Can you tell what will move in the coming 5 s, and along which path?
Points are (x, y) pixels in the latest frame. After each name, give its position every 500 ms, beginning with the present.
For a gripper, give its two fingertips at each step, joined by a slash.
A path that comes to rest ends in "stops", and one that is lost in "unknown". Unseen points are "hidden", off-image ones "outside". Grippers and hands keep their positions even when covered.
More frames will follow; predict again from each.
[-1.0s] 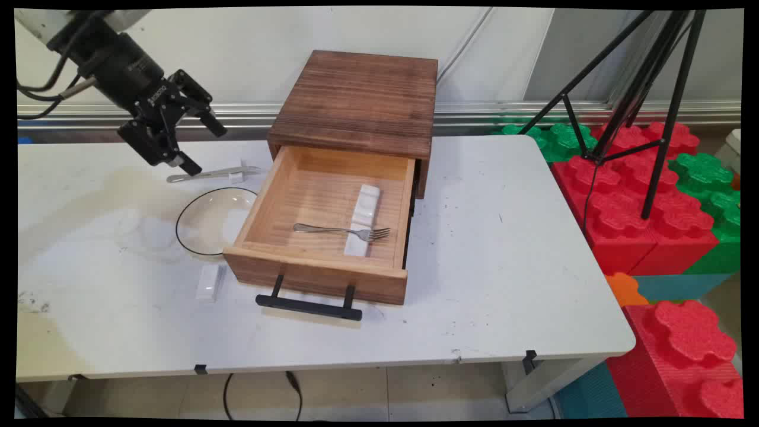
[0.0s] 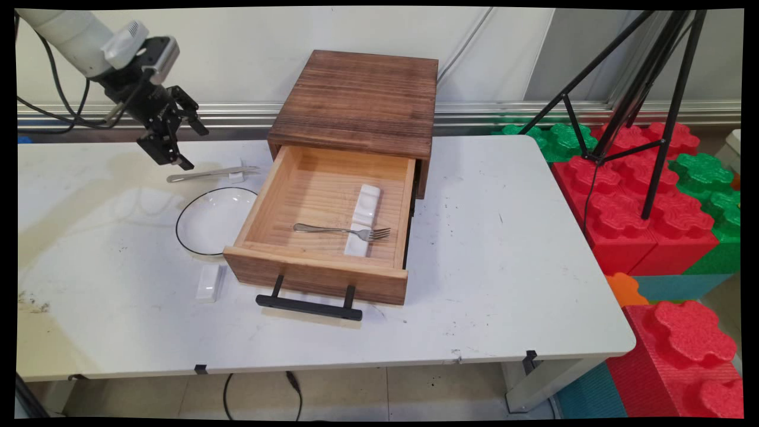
silver table knife: (213, 173) (213, 173) (213, 173) (213, 173) (213, 173) (214, 173) (212, 168) (206, 162) (200, 155) (214, 147) (231, 139)
black robot gripper: (190, 167)/(205, 133) (189, 175)/(201, 142) (191, 182)/(202, 150) (198, 184)/(207, 158) (207, 181)/(212, 167) (211, 179)/(215, 171) (208, 174)/(212, 167) (203, 168)/(207, 161) (198, 161)/(202, 154) (210, 154)/(215, 146) (226, 147)/(231, 139)

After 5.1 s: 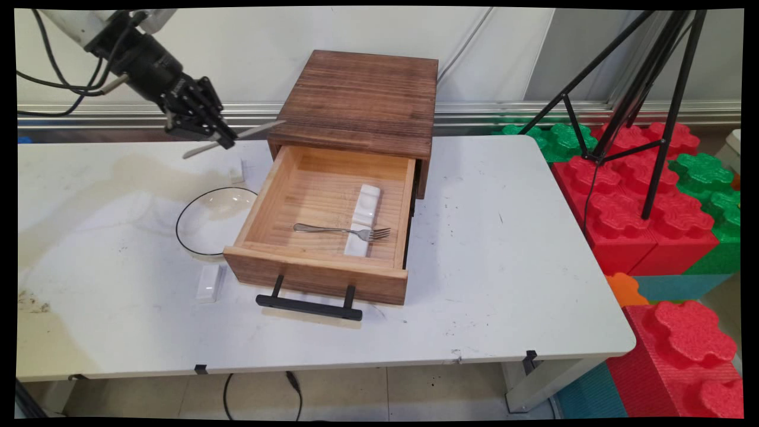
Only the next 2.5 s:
silver table knife: (234, 138) (274, 150) (315, 163) (336, 175) (345, 185) (350, 191)
black robot gripper: (228, 146)/(234, 138) (268, 159)/(273, 150) (308, 172)/(313, 163) (329, 183)/(334, 174) (339, 193)/(344, 184) (344, 198)/(349, 190)

